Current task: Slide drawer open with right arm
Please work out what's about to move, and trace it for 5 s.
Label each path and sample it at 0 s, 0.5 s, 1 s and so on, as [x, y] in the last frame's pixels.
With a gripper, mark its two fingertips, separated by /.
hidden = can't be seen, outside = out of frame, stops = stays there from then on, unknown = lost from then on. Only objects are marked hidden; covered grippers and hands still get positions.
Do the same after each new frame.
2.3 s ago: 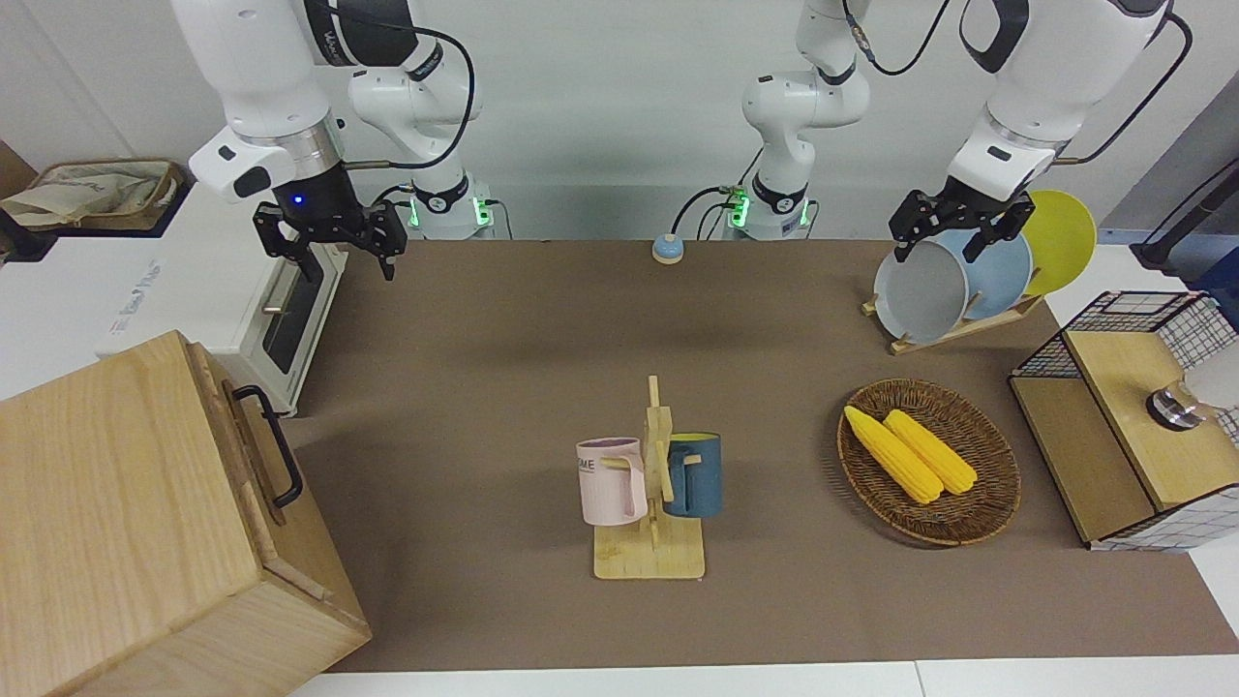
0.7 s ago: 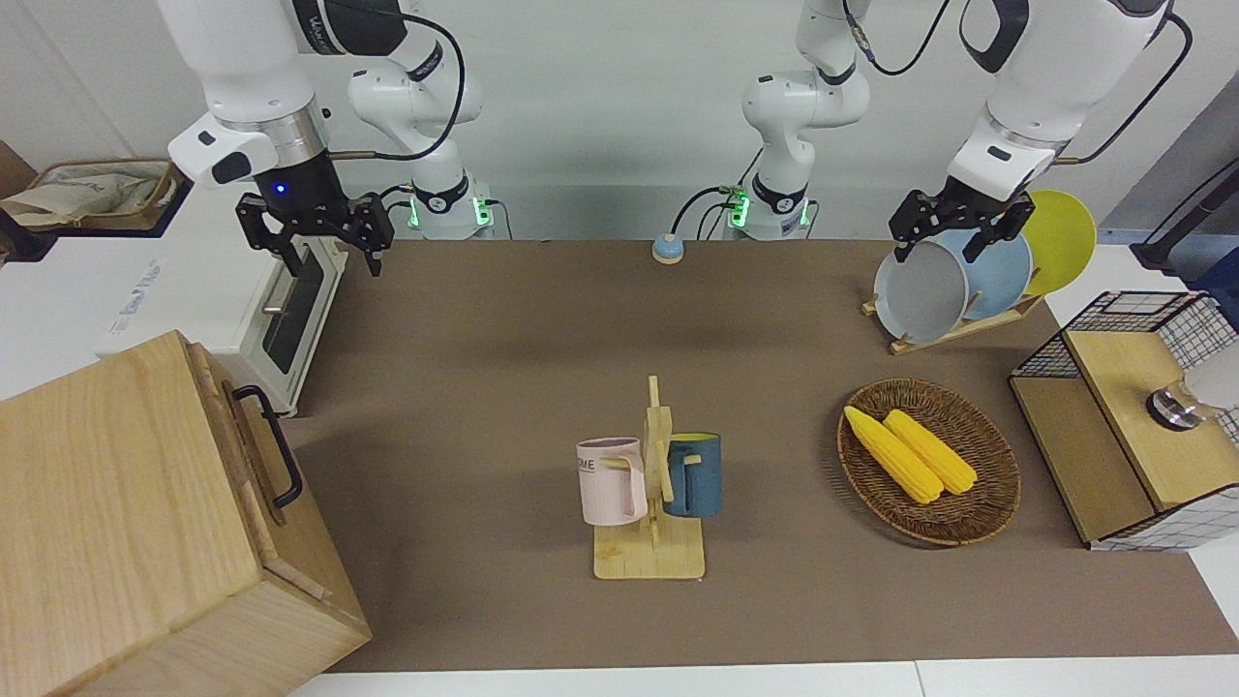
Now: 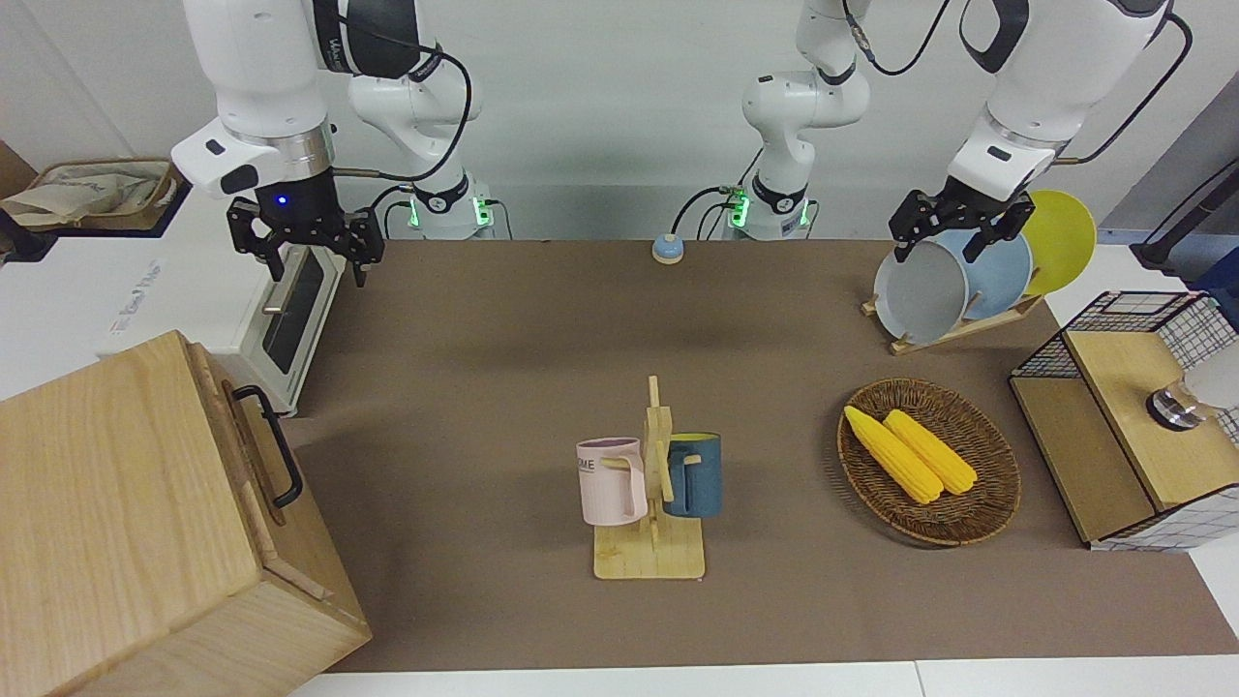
wooden drawer with black handle: [147, 519] [147, 519] [147, 519] [147, 519] [147, 519] [147, 519] [147, 519] [147, 519] [147, 519] [187, 500] [233, 478]
robot's right gripper: [282, 277]/[359, 282] [268, 273]/[349, 287] [283, 282]/[360, 306] [308, 316]/[372, 345] [321, 353]/[366, 386] [310, 382]/[342, 417] [245, 421]/[281, 454] [246, 440]/[267, 459] [252, 449]/[258, 455] [281, 434]/[287, 441] [339, 407]/[344, 413]

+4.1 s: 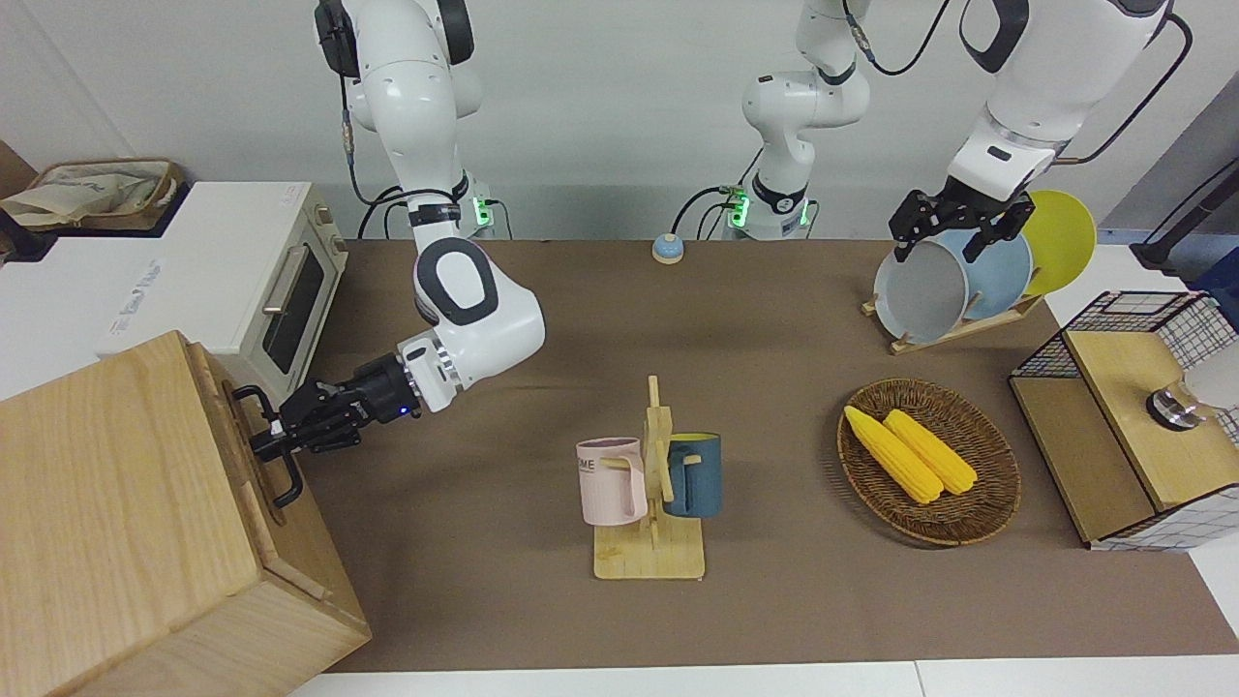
wooden drawer with black handle: [147, 519] [193, 497] [239, 475] [278, 456] [306, 442] [334, 428] [350, 420] stops
small green packet: hidden hidden hidden [338, 406] [365, 393] [392, 380] [408, 372] stops
robot's right gripper: [252, 449]/[258, 455] [291, 430]/[297, 436] [347, 403]/[351, 410] [406, 375]/[409, 382] [456, 349]/[458, 356] [465, 345]/[466, 353] [479, 325]/[486, 352] [484, 315]/[494, 354] [501, 309]/[524, 348] [522, 291]/[561, 328] [496, 265]/[555, 295]

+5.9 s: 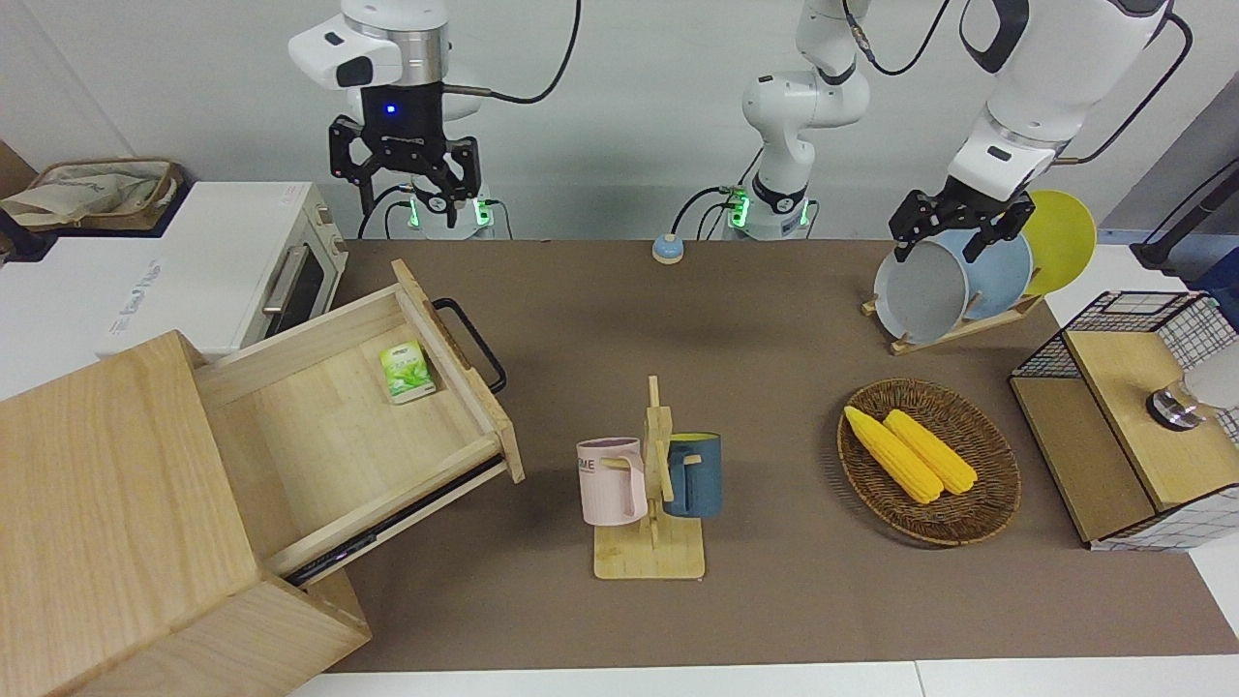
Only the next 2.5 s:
robot's right gripper: [376, 211]/[452, 224] [317, 226]/[393, 232] [284, 256]/[357, 255] [287, 280]/[360, 276] [299, 290]/[370, 284] [294, 290]/[365, 285]

